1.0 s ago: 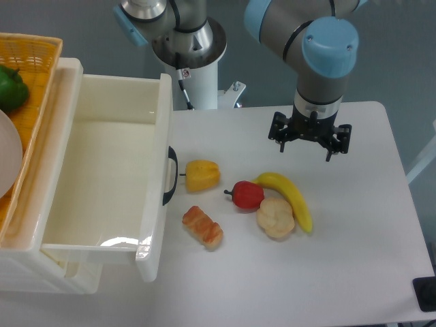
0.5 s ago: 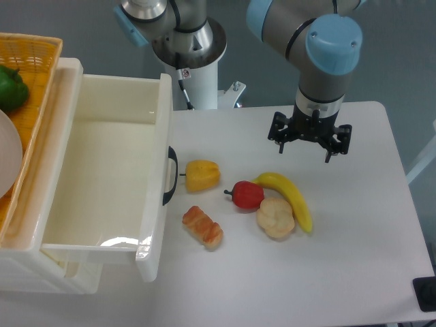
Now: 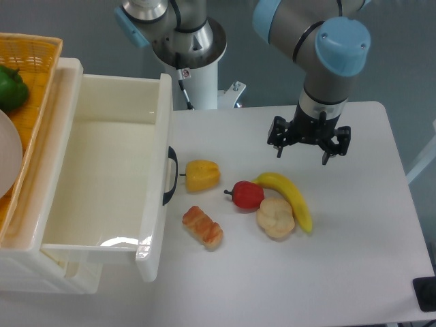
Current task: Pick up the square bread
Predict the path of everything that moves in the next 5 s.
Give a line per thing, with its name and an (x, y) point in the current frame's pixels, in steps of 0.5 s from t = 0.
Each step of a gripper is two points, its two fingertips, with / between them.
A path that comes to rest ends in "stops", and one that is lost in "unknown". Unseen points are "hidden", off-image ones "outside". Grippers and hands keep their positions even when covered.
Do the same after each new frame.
gripper: (321, 162)/(280, 156) (309, 168)/(269, 163) (299, 182)/(261, 183) (290, 190)/(253, 194) (275, 200)/(239, 205) (262, 206)/(227, 214) (245, 213)/(211, 223) (236, 221)/(202, 231) (231, 225)/(196, 233) (226, 226)/(193, 234) (224, 227)/(194, 234)

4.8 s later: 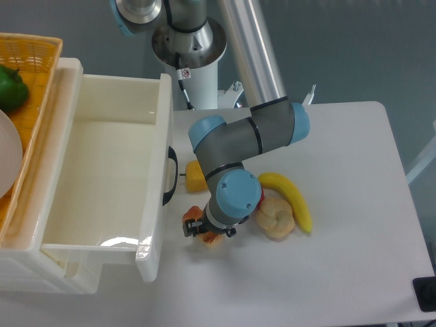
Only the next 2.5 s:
orange-brown toasted bread: (203, 227) (209, 226) (215, 225) (226, 222) (253, 207) (269, 193)
gripper: (224, 227)/(194, 234) (220, 228)/(198, 234) (212, 231)/(212, 231) (227, 228)/(227, 228) (257, 209)/(257, 209) (275, 193)/(275, 193)

